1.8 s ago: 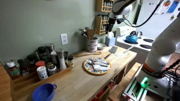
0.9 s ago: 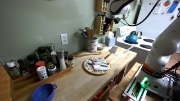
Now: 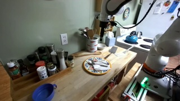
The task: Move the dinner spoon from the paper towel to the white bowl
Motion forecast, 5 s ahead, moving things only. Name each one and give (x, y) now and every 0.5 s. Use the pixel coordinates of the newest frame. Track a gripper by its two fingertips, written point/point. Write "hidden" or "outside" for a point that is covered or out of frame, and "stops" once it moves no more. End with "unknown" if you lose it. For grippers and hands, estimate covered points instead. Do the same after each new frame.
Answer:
metal dinner spoon: (98, 65) (98, 65) (98, 65) (98, 65) (98, 65) (98, 65) (98, 65) (98, 65) (98, 65) (98, 65) (101, 61)
gripper: (101, 38)/(101, 41) (104, 45)/(104, 48) (105, 45)/(104, 49) (103, 51)/(103, 54) (99, 57)/(99, 61) (99, 59)/(99, 63) (100, 60)/(99, 64) (99, 60)/(97, 65) (98, 62)/(97, 65) (98, 63)/(97, 65) (97, 64)/(97, 64)

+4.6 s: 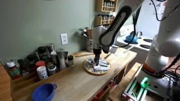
metal dinner spoon: (98, 65) (101, 61) (105, 56) (109, 49) (112, 44) (111, 43) (111, 43) (108, 43) (105, 44) (104, 45) (103, 46)
gripper: (98, 63)/(97, 65) (97, 64)/(97, 64) (101, 60)/(101, 60) (109, 48)/(109, 48) (111, 44)/(111, 44) (111, 43)/(111, 43) (110, 42)/(110, 43) (107, 43)/(107, 43) (105, 44)/(105, 44) (104, 45)/(104, 46) (104, 46)/(104, 46)

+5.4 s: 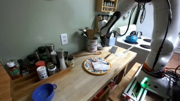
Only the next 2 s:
gripper: (104, 45)/(103, 47) (104, 44)/(103, 46) (106, 41)/(104, 43) (110, 39)/(108, 40) (112, 37)/(111, 38)

